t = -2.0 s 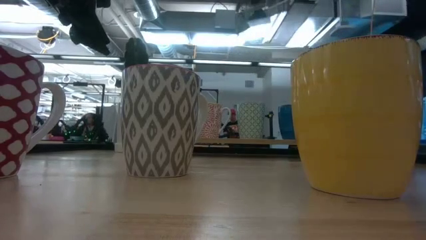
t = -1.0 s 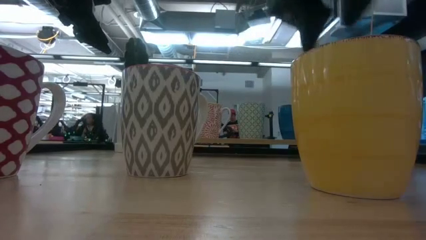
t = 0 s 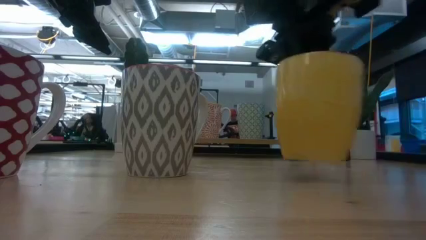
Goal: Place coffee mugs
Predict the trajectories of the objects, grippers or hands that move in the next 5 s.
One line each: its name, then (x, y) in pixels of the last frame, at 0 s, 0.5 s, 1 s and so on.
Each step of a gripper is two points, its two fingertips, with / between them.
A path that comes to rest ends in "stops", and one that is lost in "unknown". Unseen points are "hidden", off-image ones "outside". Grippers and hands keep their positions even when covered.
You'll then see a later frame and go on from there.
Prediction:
yellow mug: (319, 107) (252, 90) (218, 99) (218, 110) (218, 114) stops
robot's right gripper: (293, 93)/(292, 93) (246, 79)/(246, 79) (218, 87)/(218, 87) (217, 98)/(217, 98) (216, 102)/(216, 102) (212, 100)/(212, 100) (215, 101)/(215, 101) (214, 100)/(213, 100) (213, 100)/(213, 100) (209, 88)/(209, 88) (205, 54)/(204, 55)

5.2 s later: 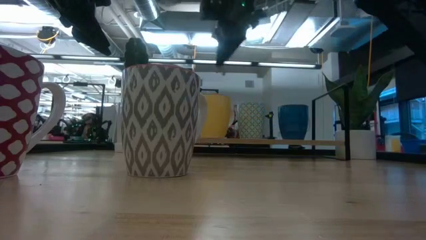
grey and white diamond-patterned mug: (162, 120) (162, 120) (162, 120) (162, 120) (162, 120) (166, 119) (192, 115) (229, 106) (252, 106) (256, 114) (256, 117)
robot's right gripper: (219, 65)/(218, 66) (239, 98)/(238, 98) (229, 106)/(229, 106) (210, 64)/(209, 65) (168, 63)/(163, 68) (178, 94)/(173, 96) (188, 114)/(186, 114) (241, 83)/(240, 83) (251, 92)/(251, 92) (253, 109)/(253, 109) (254, 109)/(254, 110)

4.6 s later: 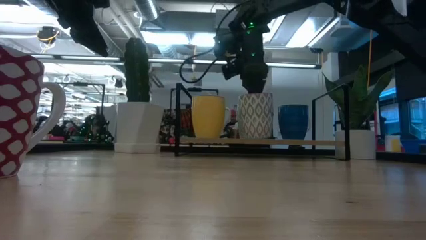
red and white lattice-patterned mug: (8, 111) (8, 111) (8, 111) (8, 111) (8, 111) (8, 111) (8, 111) (3, 111) (56, 109) (144, 109) (172, 123)
robot's left gripper: (108, 57)/(107, 50) (108, 56)/(106, 50) (108, 56)/(106, 50) (108, 57)/(107, 51) (85, 46)/(73, 29) (50, 59)/(31, 39) (18, 72)/outside (9, 108)/outside (67, 110)/(67, 110) (157, 116)/(157, 116) (179, 112)/(179, 111)
robot's right gripper: (254, 109)/(254, 109) (254, 109)/(253, 109) (254, 109)/(254, 110) (253, 108)/(253, 108) (246, 81)/(247, 83) (245, 69)/(245, 70) (245, 69)/(245, 70) (244, 65)/(244, 67) (249, 30)/(247, 32) outside/(252, 3) outside

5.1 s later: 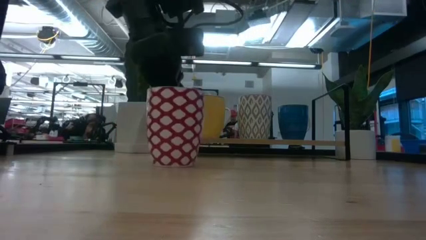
red and white lattice-patterned mug: (174, 126) (174, 126) (174, 125) (174, 125) (174, 125) (183, 123) (233, 86) (286, 63) (307, 101) (308, 107) (308, 112)
robot's left gripper: (179, 112)/(179, 111) (192, 97)/(189, 91) (160, 38)/(156, 28) outside outside (119, 3)/outside (119, 5)/outside (119, 6)/outside (120, 7)/outside stops
robot's right gripper: outside outside outside (172, 34)/(173, 39) (175, 88)/(173, 91) (186, 117)/(184, 118) (212, 94)/(212, 94) (276, 65)/(276, 65) (303, 97)/(303, 97) (308, 104)/(308, 104) (305, 110)/(305, 110)

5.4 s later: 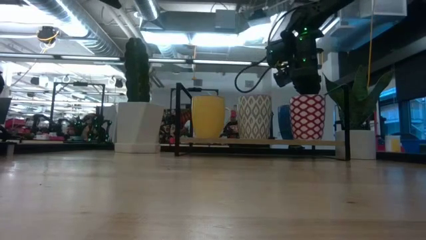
robot's left gripper: (120, 8)/(120, 1) (120, 8)/(120, 1) (120, 8)/(120, 1) (124, 5)/outside outside outside outside (104, 56)/(97, 41) (104, 74)/(97, 61) stops
robot's right gripper: (308, 114)/(308, 114) (303, 110)/(304, 111) (288, 90)/(290, 92) (262, 36)/(263, 39) outside outside (330, 13)/(328, 17) (327, 25)/(324, 29) (323, 56)/(320, 60) (330, 62)/(324, 65) (331, 71)/(325, 75)

